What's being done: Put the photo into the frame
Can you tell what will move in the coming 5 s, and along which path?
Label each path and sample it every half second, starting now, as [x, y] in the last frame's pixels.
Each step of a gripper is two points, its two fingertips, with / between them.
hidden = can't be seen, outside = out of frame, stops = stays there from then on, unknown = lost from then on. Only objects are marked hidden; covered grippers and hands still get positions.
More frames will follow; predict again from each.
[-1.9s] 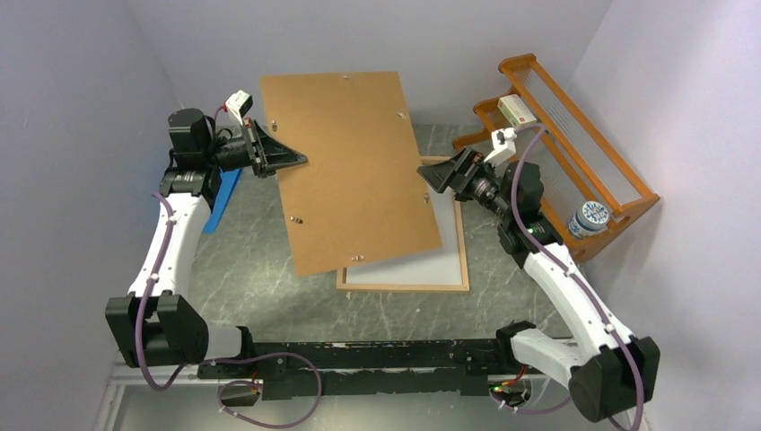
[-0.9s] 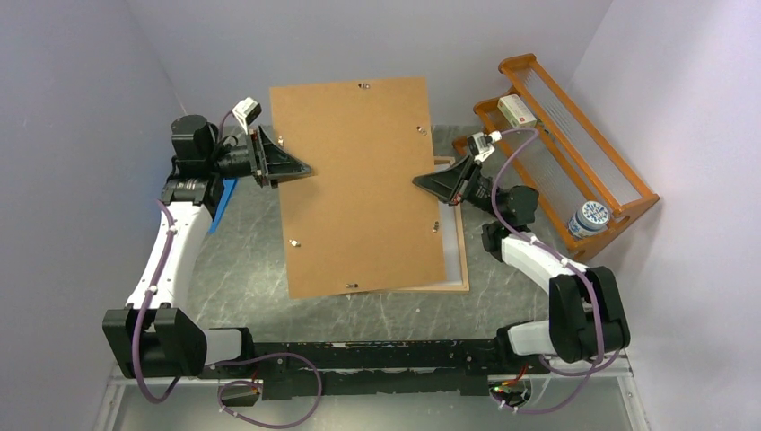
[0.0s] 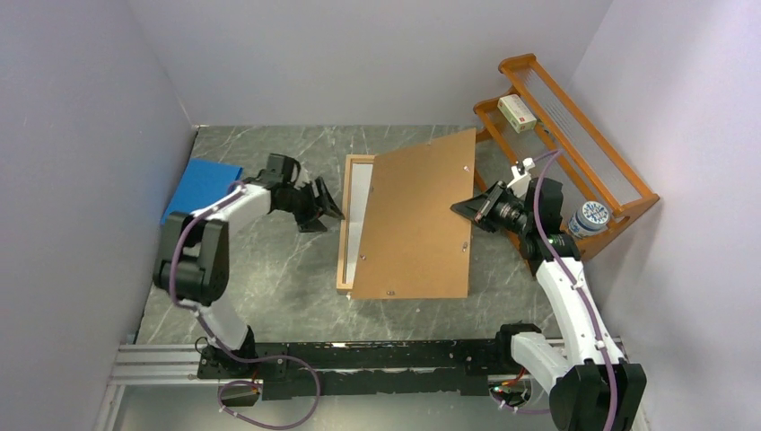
brown backing board: [417, 218] [422, 226] [413, 219] [400, 214] [384, 217] [373, 219] [368, 218] stops
wooden picture frame: [402, 221] [402, 221] [398, 221] [368, 228] stops
white photo sheet: [402, 223] [402, 223] [398, 223] [368, 230] stops
robot's left gripper: [326, 228]/[343, 217] [339, 230]/[346, 227] [336, 230]/[341, 228] [306, 245]/[312, 241] [297, 238]/[305, 233] [305, 240]/[312, 235] stops
robot's right gripper: [454, 206]/[454, 206] [458, 213]/[458, 213] [449, 206]/[450, 207] [436, 200]/[436, 200] [414, 201]/[415, 201] [406, 200]/[406, 200] [402, 200]/[402, 200] stops

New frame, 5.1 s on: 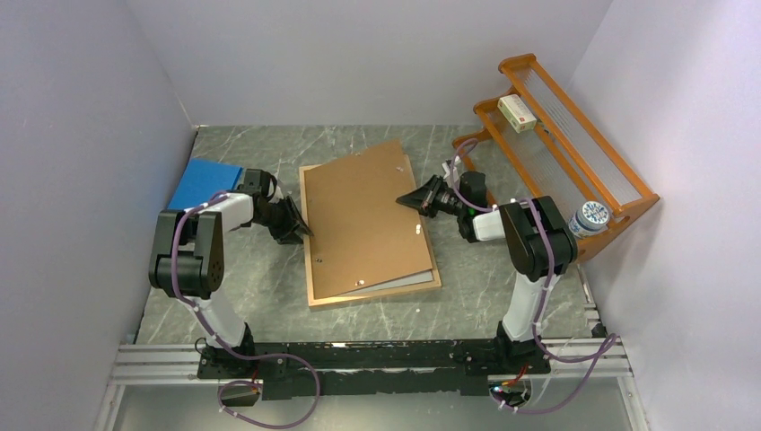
robot's right gripper: [397, 200]/[397, 200] [397, 207]/[401, 212] [384, 207]/[405, 215] [393, 209]/[422, 214] [405, 222]/[435, 222] [413, 245]/[433, 243] [419, 242]/[431, 242] [425, 243]/[430, 243] [420, 245]/[435, 245] [409, 210]/[429, 209] [408, 197]/[429, 196]

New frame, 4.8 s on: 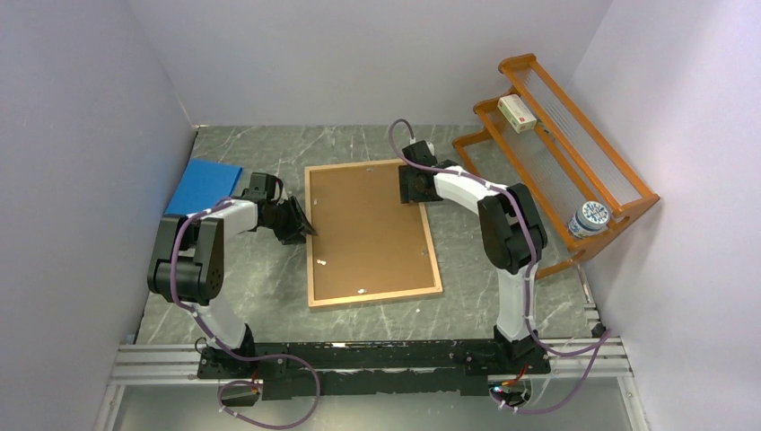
robot's right gripper: [408, 200]/[430, 199] [410, 192]/[423, 191] [412, 189]/[423, 189] [415, 189]/[420, 189] [411, 192]/[428, 192] [413, 192]/[430, 194] [414, 191]/[425, 192] [416, 192]/[422, 193] [410, 189]/[428, 192] [352, 240]/[357, 241] [328, 259]/[331, 260]

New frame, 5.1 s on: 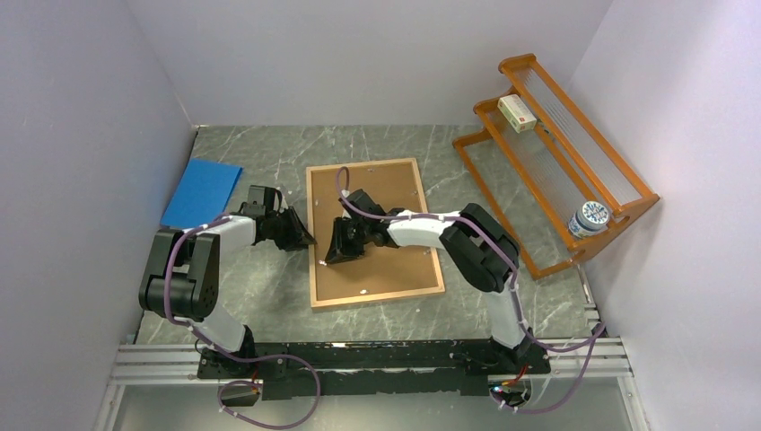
robot's right gripper: [326, 262]/[329, 262] [321, 264]/[324, 264] [324, 259]/[326, 259] [321, 264]/[322, 264] [320, 262]/[320, 262] [326, 253]/[331, 254] [324, 211]/[332, 213] [320, 204]/[328, 206] [318, 199]/[323, 201] [315, 199]/[320, 200] [311, 197]/[319, 200]

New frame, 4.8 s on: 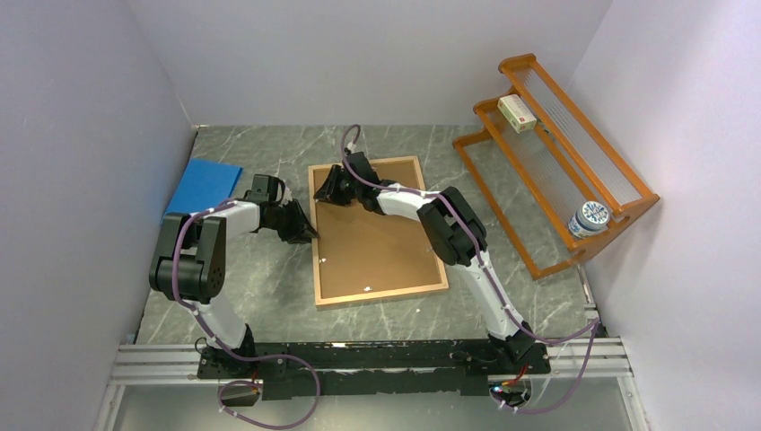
brown backing board: [372, 229] [372, 227] [372, 226] [372, 226] [372, 226] [372, 226] [371, 225] [371, 225] [372, 226] [376, 235] [379, 243]
wooden picture frame: [372, 229] [372, 227] [372, 226] [372, 226] [372, 226] [372, 226] [371, 225] [371, 225] [372, 226] [376, 236] [379, 244]
robot's left gripper: [313, 240]/[318, 237] [313, 239]/[318, 236] [313, 239]/[318, 236] [313, 239]/[317, 236] [313, 239]/[317, 236] [312, 238]/[317, 235] [310, 237]/[317, 233] [302, 245]/[320, 234] [309, 247]/[322, 238] [316, 246]/[320, 243] [306, 266]/[319, 256]
robot's right gripper: [314, 198]/[319, 200] [309, 195]/[319, 199] [315, 198]/[319, 200] [317, 203]/[320, 204] [311, 199]/[318, 201] [308, 196]/[316, 199] [325, 197]/[338, 200] [415, 200]/[440, 209] [421, 245]/[446, 253] [421, 264]/[441, 272] [439, 257]/[465, 268]

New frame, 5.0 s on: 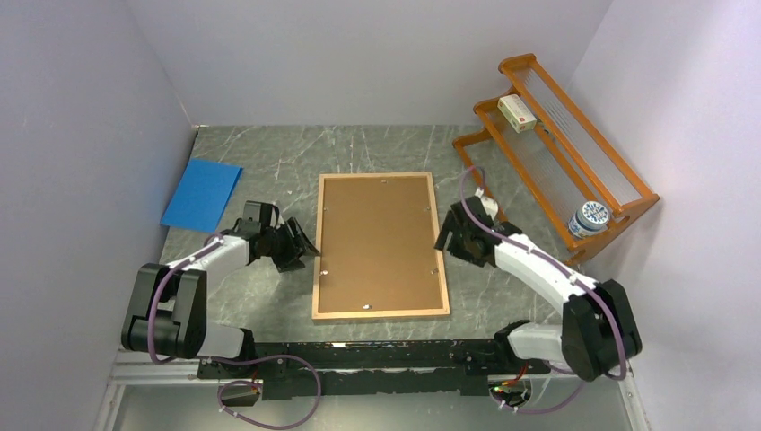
robot's left gripper: [304, 264]/[319, 253] [309, 251]/[322, 243] [311, 250]/[321, 244] [312, 250]/[321, 244] [313, 249]/[321, 244] [314, 249]/[321, 244] [314, 249]/[322, 244] [314, 248]/[322, 243] [307, 247]/[323, 236] [309, 242]/[325, 232] [317, 230]/[331, 220]
robot's right gripper: [439, 246]/[466, 257] [394, 174]/[417, 164] [385, 185]/[398, 165] [384, 180]/[395, 165] [382, 181]/[395, 163] [383, 182]/[395, 165] [387, 179]/[393, 170] [385, 177]/[398, 163] [413, 159]/[442, 157] [433, 257]/[457, 265] [419, 262]/[439, 269]

